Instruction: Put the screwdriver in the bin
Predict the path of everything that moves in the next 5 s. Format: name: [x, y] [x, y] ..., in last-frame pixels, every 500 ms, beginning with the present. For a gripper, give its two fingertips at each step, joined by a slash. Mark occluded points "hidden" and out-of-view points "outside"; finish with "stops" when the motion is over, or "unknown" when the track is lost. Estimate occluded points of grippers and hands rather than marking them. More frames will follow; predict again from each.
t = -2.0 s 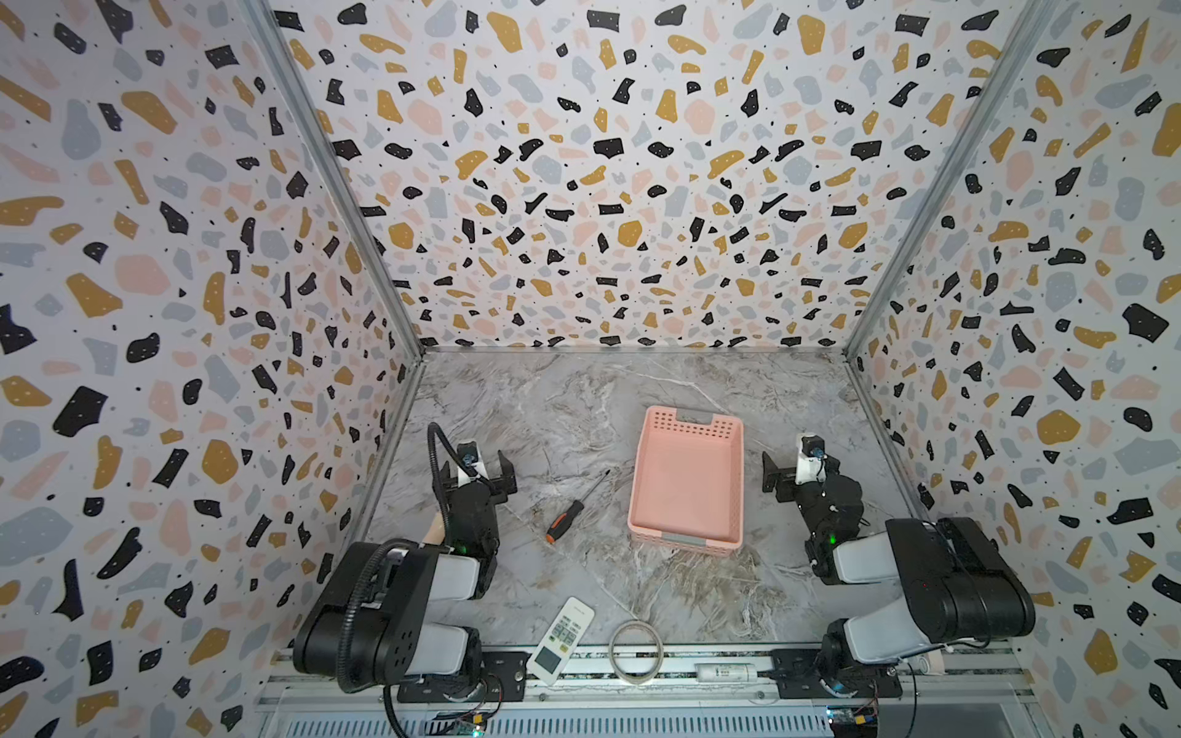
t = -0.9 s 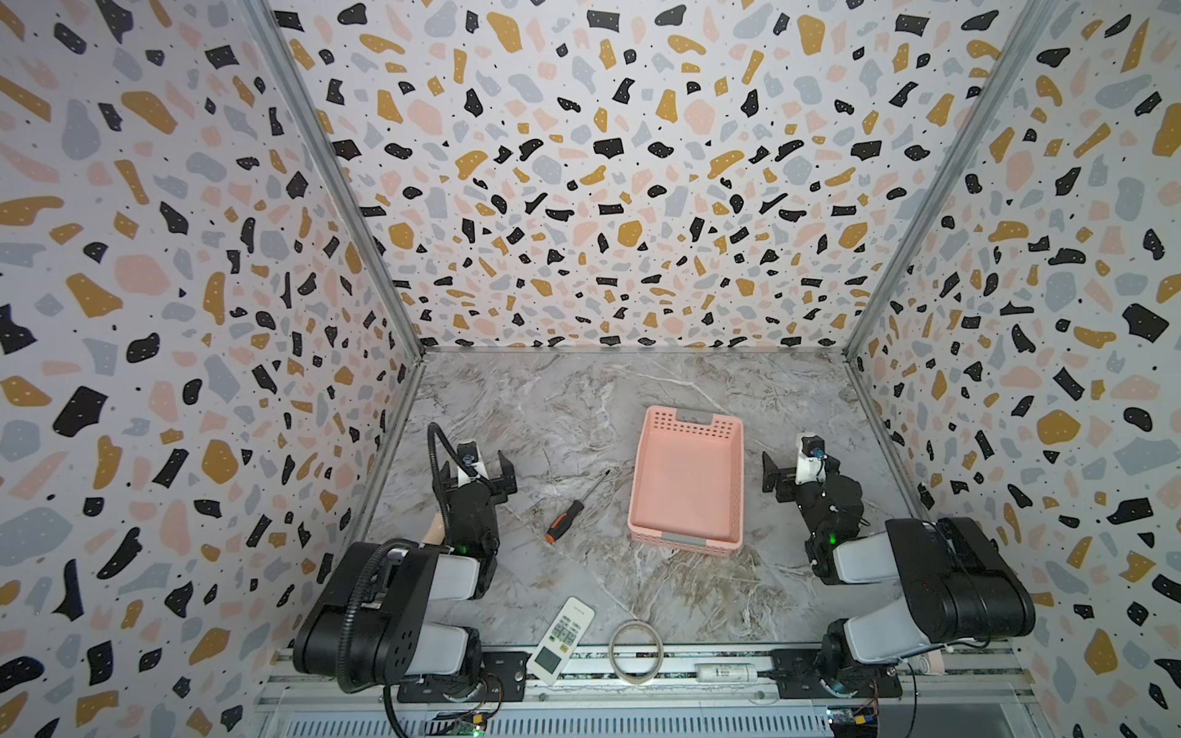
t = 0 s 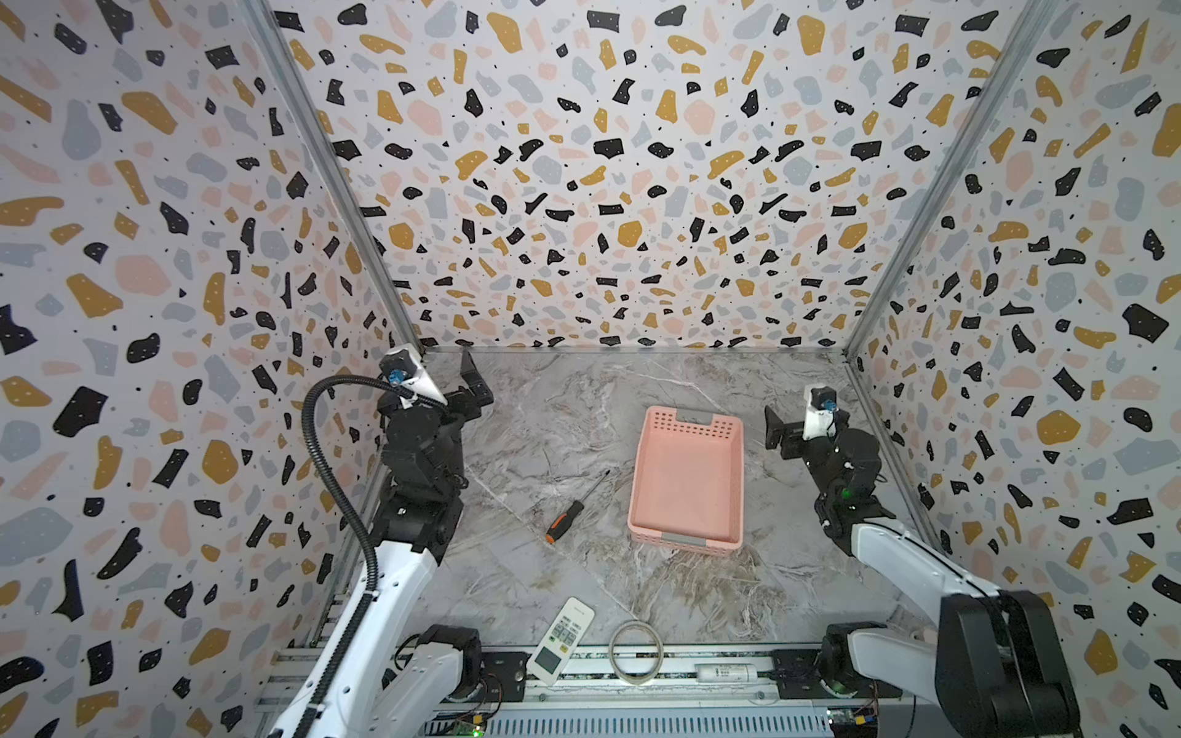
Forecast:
black and orange screwdriver: [574, 509] [574, 509] [574, 509] [574, 509] [574, 509] [574, 509] [574, 509] [574, 511] [577, 513] [576, 503] [617, 450]
left gripper: [404, 351]/[465, 349] [465, 399]/[515, 399] [515, 413]/[557, 413] [539, 441]/[571, 453] [559, 487]/[587, 504] [566, 505]/[592, 523] [563, 512]/[588, 529] [565, 515]/[581, 527] [566, 518]/[580, 526] [565, 508]/[579, 516] [606, 457]/[621, 464]
right gripper: [766, 406]/[823, 408] [764, 419]/[817, 419] [751, 465]/[795, 459] [725, 479]/[766, 468] [723, 490]/[764, 481] [736, 499]/[776, 492] [744, 503]/[786, 496] stops

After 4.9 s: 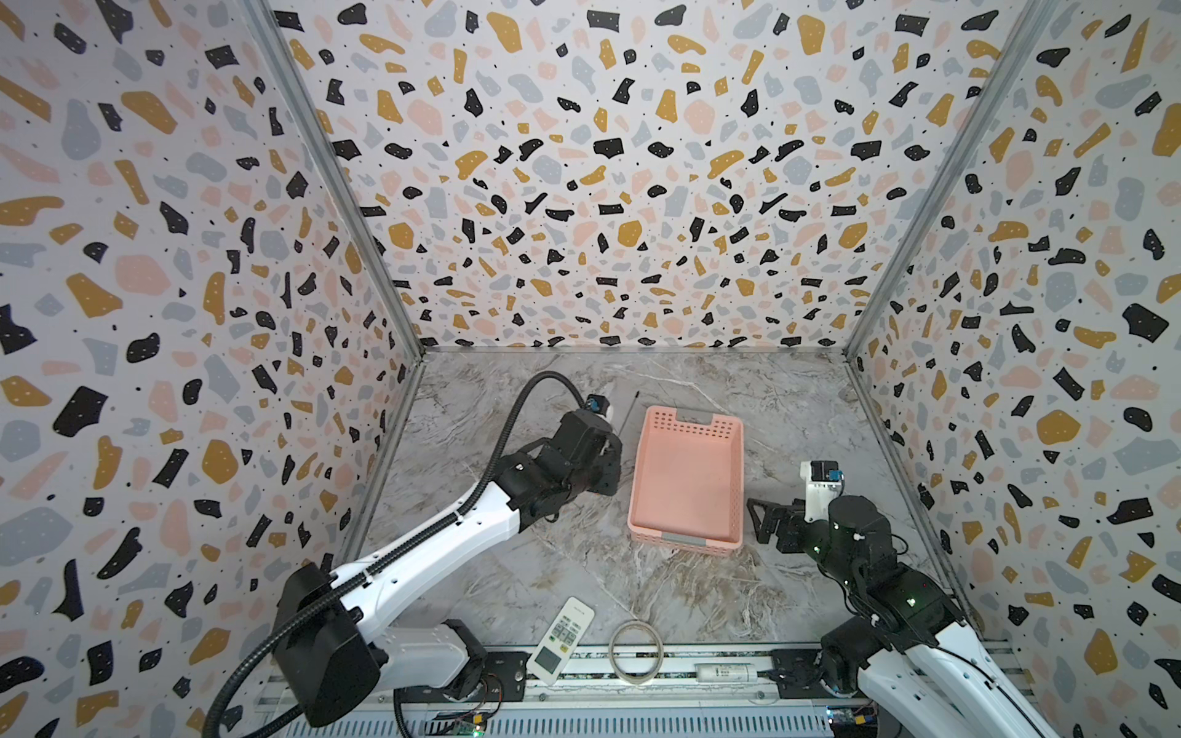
black and orange screwdriver: [605, 445] [694, 482] [692, 489] stops
left gripper: [594, 452]/[609, 459] [681, 489]/[696, 496] [681, 494]/[694, 502] [681, 496]/[694, 504] [680, 496]/[697, 506] [677, 486]/[705, 501] [683, 454]/[716, 470] [600, 429]/[650, 441] [497, 422]/[562, 427] [460, 455]/[517, 449] [458, 463]/[513, 455]
right gripper: [747, 500]/[790, 496] [749, 500]/[792, 496] [747, 502]/[790, 498] [747, 502]/[790, 498] [745, 502]/[790, 498] [745, 502]/[790, 498] [745, 502]/[790, 498] [744, 500]/[788, 496] [742, 491]/[788, 488] [745, 465]/[794, 464] [768, 451]/[819, 454]

